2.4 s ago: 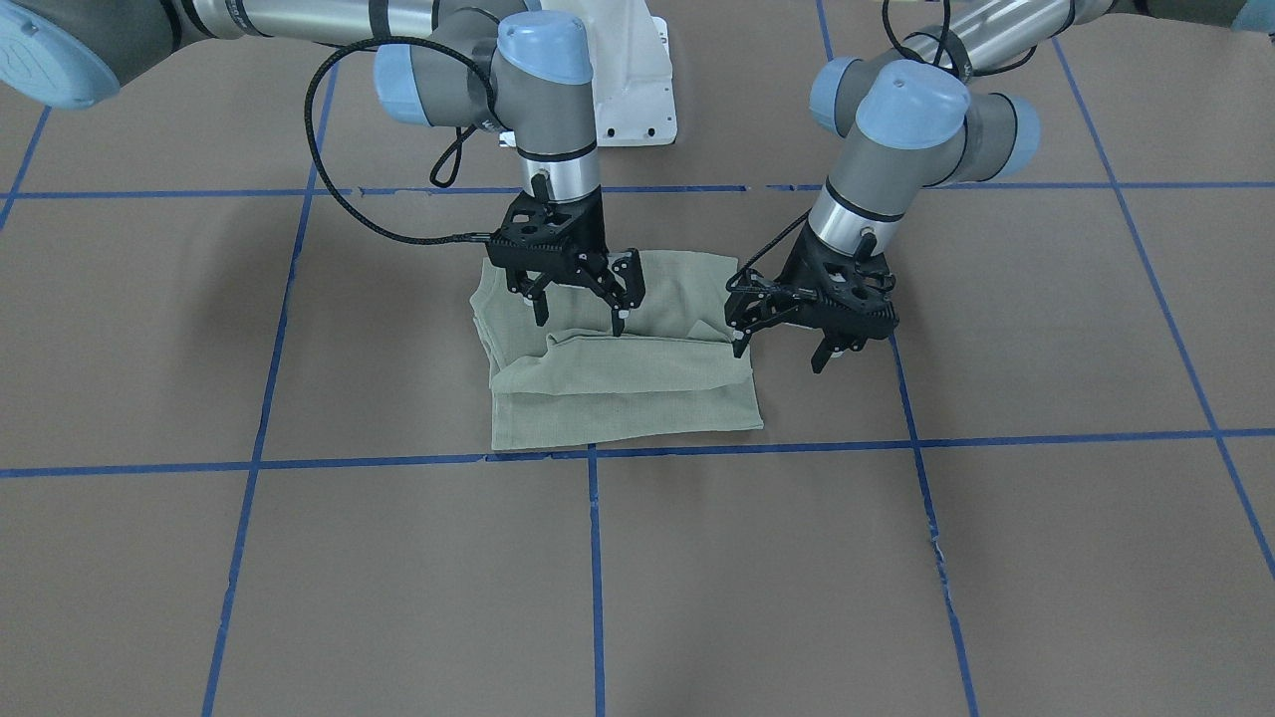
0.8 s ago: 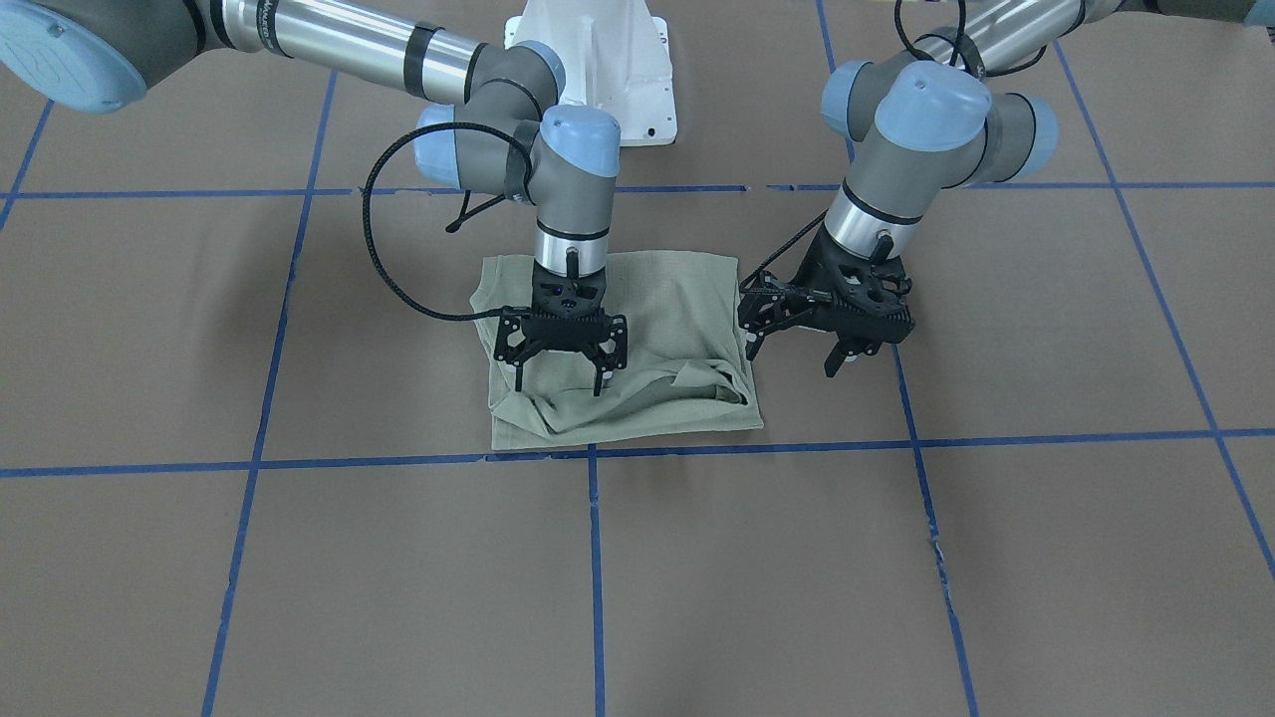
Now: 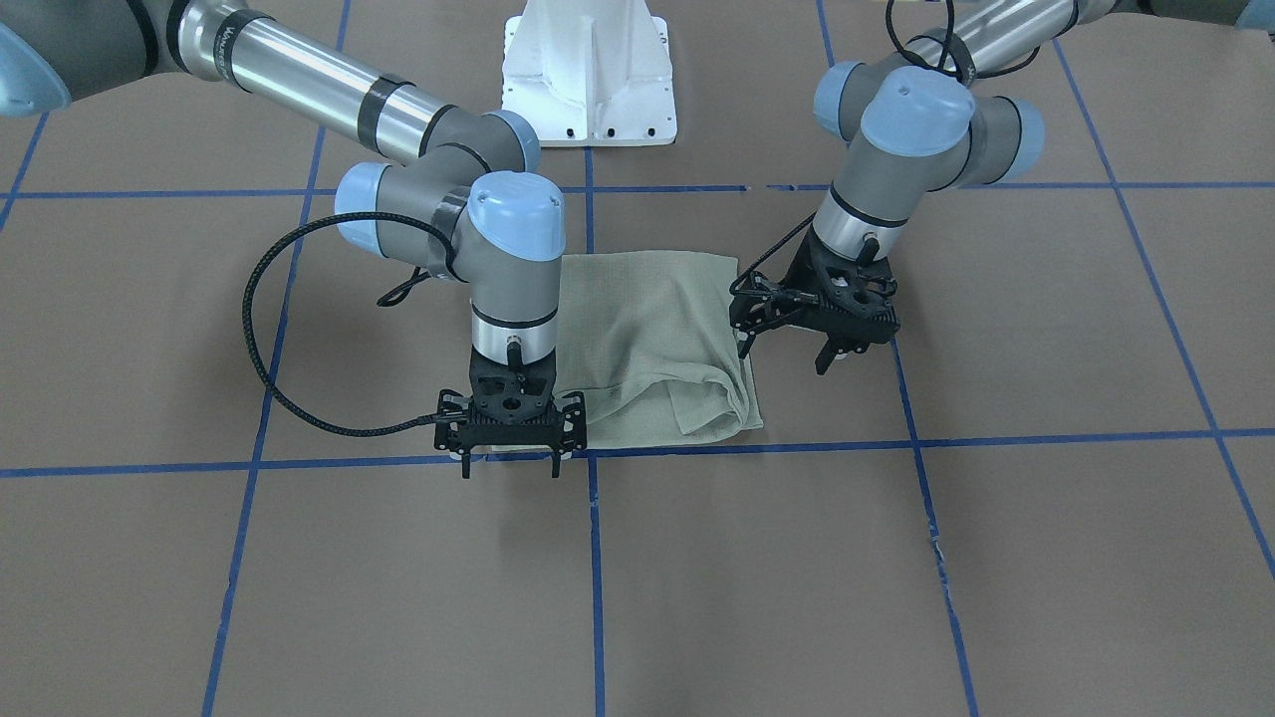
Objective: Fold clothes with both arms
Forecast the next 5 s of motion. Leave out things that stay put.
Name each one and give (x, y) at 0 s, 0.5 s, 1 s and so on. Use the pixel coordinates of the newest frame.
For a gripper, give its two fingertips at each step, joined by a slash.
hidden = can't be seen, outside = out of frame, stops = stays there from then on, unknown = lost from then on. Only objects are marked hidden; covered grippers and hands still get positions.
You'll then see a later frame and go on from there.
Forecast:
robot's left gripper: (815, 370)/(743, 355) (772, 356)/(705, 341) (766, 373)/(700, 361) (807, 455)/(734, 451) (838, 480)/(762, 475) (849, 466)/(773, 455) (856, 464)/(781, 454) stops
robot's right gripper: (552, 473)/(471, 473) (556, 464)/(475, 468) (555, 463)/(474, 467) (549, 463)/(469, 466) (578, 443)/(501, 446) (593, 420)/(536, 419) (563, 438)/(518, 438) (545, 440)/(545, 440) (537, 448)/(537, 448) (481, 455)/(481, 455) (484, 453)/(463, 453)

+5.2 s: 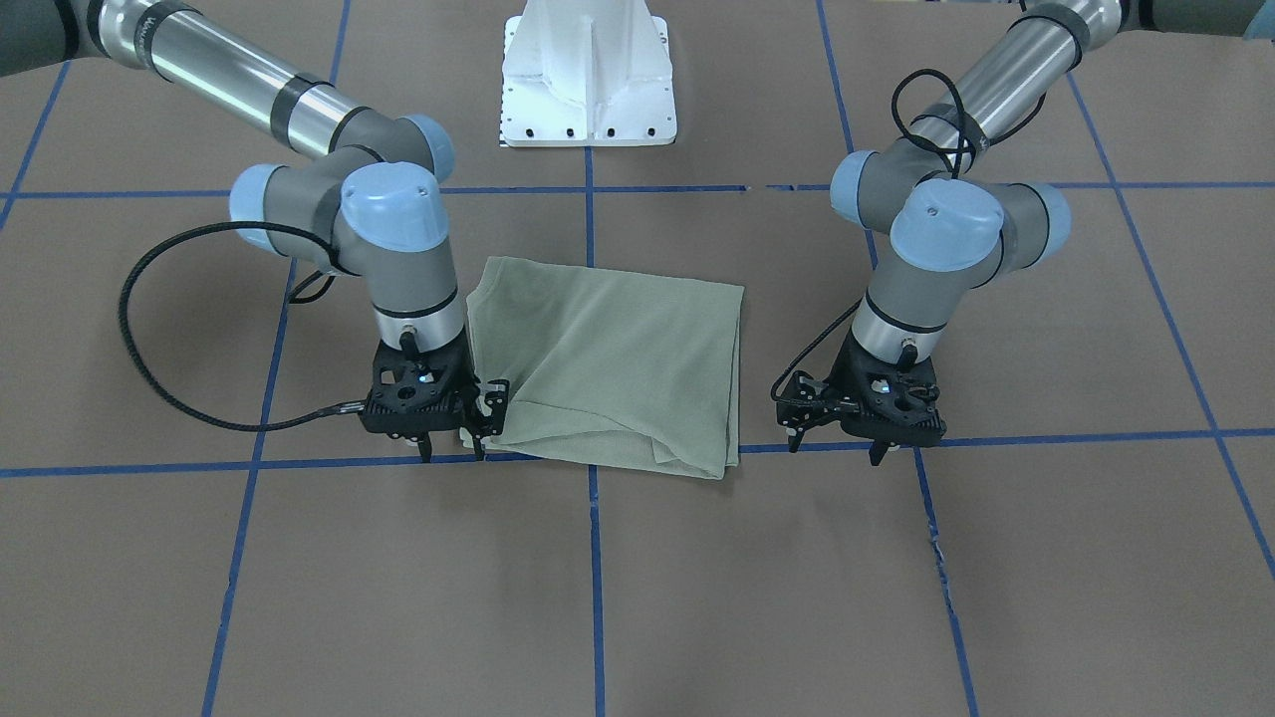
robot's left gripper: (869, 460)/(795, 448) (988, 428)/(906, 408) (1273, 365)/(1178, 337) outside outside outside stops
robot's right gripper: (476, 456)/(436, 458) (312, 448)/(216, 464) outside outside outside outside stops

